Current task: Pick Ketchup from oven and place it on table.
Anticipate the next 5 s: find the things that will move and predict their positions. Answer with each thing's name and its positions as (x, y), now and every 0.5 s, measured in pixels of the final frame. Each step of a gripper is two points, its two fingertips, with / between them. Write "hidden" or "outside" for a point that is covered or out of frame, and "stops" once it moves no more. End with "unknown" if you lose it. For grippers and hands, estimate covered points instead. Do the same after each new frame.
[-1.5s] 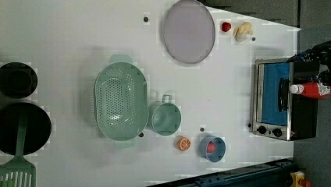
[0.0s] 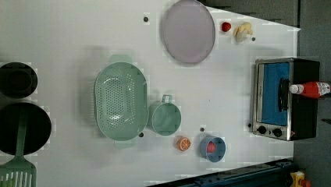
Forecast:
red ketchup bottle: (312, 90) (312, 90) (312, 90) (311, 90) (315, 89) (329, 89) hidden (315, 78) (272, 89) (228, 100) (219, 100)
black robot gripper: (326, 84)/(321, 120) outside (314, 77)/(314, 102) (314, 82)/(313, 101) (313, 80)/(313, 98) outside outside (304, 66)/(327, 85) (262, 79)/(280, 95) (219, 92)/(233, 106) (217, 86)/(230, 102)

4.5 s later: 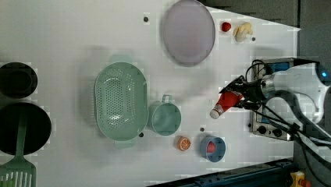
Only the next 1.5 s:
red ketchup bottle: (228, 100) (219, 100) (216, 101) (216, 101)
black robot gripper: (219, 92)/(233, 106) (217, 86)/(230, 102) (243, 72)/(254, 93) (297, 56)/(305, 81)

